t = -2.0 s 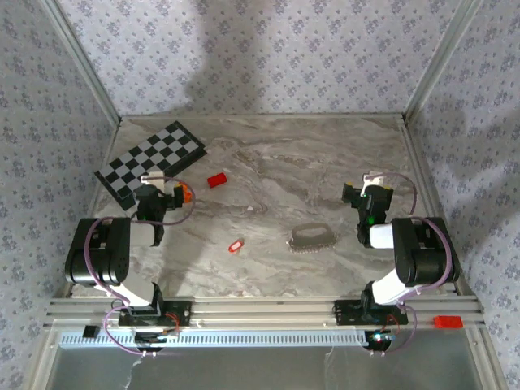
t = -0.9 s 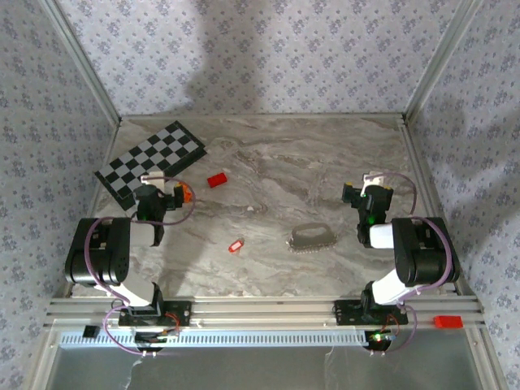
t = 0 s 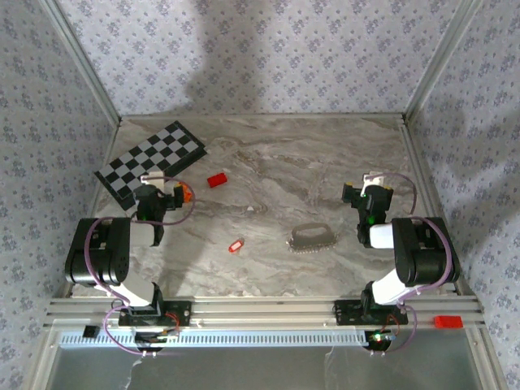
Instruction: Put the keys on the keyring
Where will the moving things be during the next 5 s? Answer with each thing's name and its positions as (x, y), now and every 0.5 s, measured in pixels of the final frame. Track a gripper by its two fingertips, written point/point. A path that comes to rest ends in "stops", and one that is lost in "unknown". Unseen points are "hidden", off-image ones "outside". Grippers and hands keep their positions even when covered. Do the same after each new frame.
robot's left gripper: (147, 188)/(175, 186) (146, 189)/(174, 186) (146, 189)/(174, 186) (146, 189)/(174, 186) (146, 189)/(174, 186) (143, 185)/(172, 182) (157, 181)/(186, 177) (235, 213)/(255, 221) (270, 221)/(286, 232) (281, 222)/(293, 228) (284, 228)/(294, 232)
robot's right gripper: (352, 184)/(380, 188) (352, 184)/(380, 188) (352, 184)/(380, 188) (352, 184)/(380, 188) (352, 184)/(381, 188) (348, 178)/(377, 180) (335, 170)/(367, 172) (311, 212)/(339, 213) (315, 230)/(340, 235) stops

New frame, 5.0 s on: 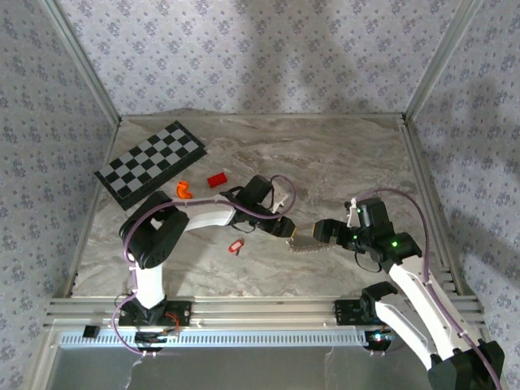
robot's left gripper: (284, 228)/(294, 232) (285, 231)/(294, 235) (285, 236)/(293, 239) (287, 236)/(295, 239) (288, 237)/(295, 240) (289, 238)/(294, 240) (289, 240)/(292, 241) stops

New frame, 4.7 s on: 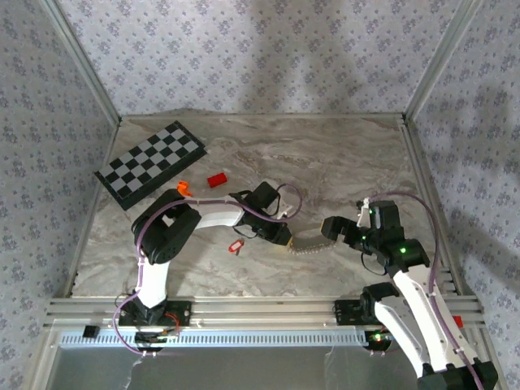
metal keyring holder plate: (313, 238) (313, 238) (313, 238) (314, 238) (313, 237) (312, 235) (287, 231) (284, 226) (281, 232) (280, 248) (293, 254)
robot's left gripper: (288, 243)/(290, 243) (288, 243)/(290, 243) (287, 243)/(289, 244) (289, 243)/(291, 243) (290, 244)/(291, 244) (291, 236)/(291, 236) (291, 213)/(291, 213) (291, 202)/(291, 202) (291, 213)/(291, 213) (289, 225)/(289, 225) (289, 230)/(289, 230)
robot's right gripper: (325, 226)/(349, 235) (325, 225)/(349, 234) (326, 225)/(350, 234) (327, 224)/(351, 234) (328, 224)/(351, 233) (325, 218)/(347, 224) (318, 215)/(334, 207) (309, 222)/(316, 211) (305, 240)/(309, 224) (303, 248)/(309, 224) (295, 243)/(299, 227)

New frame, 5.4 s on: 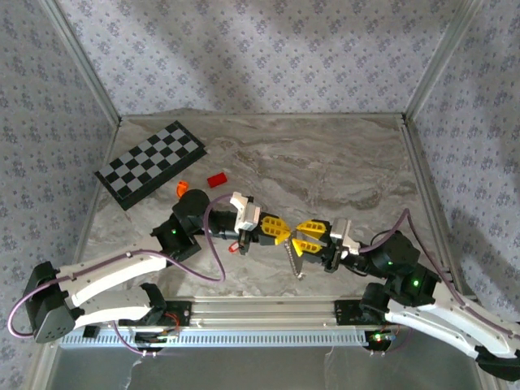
metal keyring holder plate: (294, 254) (284, 244) (280, 246) (278, 242) (289, 251) (283, 255) (279, 255) (278, 253) (285, 247) (290, 246) (282, 249)
robot's left gripper: (290, 231)/(290, 231) (291, 231)/(291, 231) (292, 224)/(292, 236) (276, 223)/(277, 233) (271, 234)/(271, 244) (275, 234)/(275, 244) (277, 240)/(277, 242) (281, 240)/(281, 240) (285, 236)/(285, 236) stops
robot's right gripper: (292, 240)/(295, 228) (291, 238)/(294, 231) (292, 233)/(292, 232) (283, 232)/(283, 232) (284, 237)/(284, 236) (281, 242)/(282, 242) (280, 243)/(281, 242) (281, 250)/(284, 238) (296, 250)/(301, 233) (291, 246)/(295, 233) (287, 239)/(288, 237)

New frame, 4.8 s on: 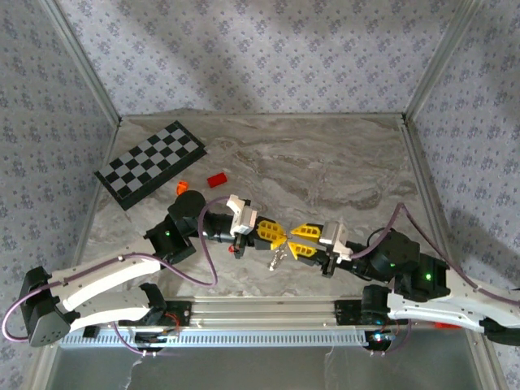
metal keyring holder plate: (281, 249) (283, 251) (277, 255) (270, 253) (269, 253) (268, 252) (265, 252) (253, 254) (244, 256) (240, 256) (237, 254)
robot's left gripper: (286, 236)/(286, 236) (285, 233)/(284, 241) (275, 238)/(275, 243) (272, 241)/(271, 243) (271, 240)/(271, 245) (270, 243)/(270, 243) (266, 241)/(266, 241) (252, 243)/(252, 243) (242, 245)/(242, 245) (236, 243)/(236, 243) (233, 243)/(233, 243)
robot's right gripper: (287, 243)/(290, 233) (285, 239)/(285, 238) (278, 244)/(278, 243) (277, 245)/(277, 245) (276, 247)/(276, 246) (275, 245)/(275, 244) (275, 246)/(286, 215) (277, 206)/(297, 190) (260, 221)/(277, 214) (247, 231)/(259, 228) (241, 236)/(251, 235)

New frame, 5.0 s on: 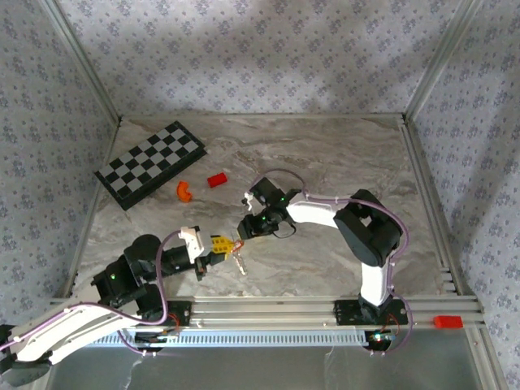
metal keyring holder plate: (237, 254) (236, 254) (234, 254) (236, 254) (236, 254) (234, 254) (239, 253) (252, 253) (258, 253) stops
key with red tag: (236, 246) (236, 246) (236, 246) (236, 247) (236, 247) (238, 244) (248, 240) (266, 245) (271, 249) (268, 248) (267, 247)
robot's left gripper: (234, 243)/(234, 243) (233, 243)/(233, 243) (232, 243)/(232, 243) (232, 243)/(232, 243) (232, 244)/(232, 244) (232, 244)/(232, 244) (235, 245)/(235, 245) (249, 244)/(249, 244) (256, 243)/(256, 243) stops
robot's right gripper: (241, 236)/(251, 235) (240, 236)/(247, 235) (239, 239)/(245, 238) (240, 239)/(244, 239) (239, 240)/(242, 239) (240, 240)/(240, 240) (253, 226)/(253, 226) (273, 239)/(273, 238) (272, 242)/(272, 242) (269, 242)/(269, 241) (268, 240)/(268, 240)

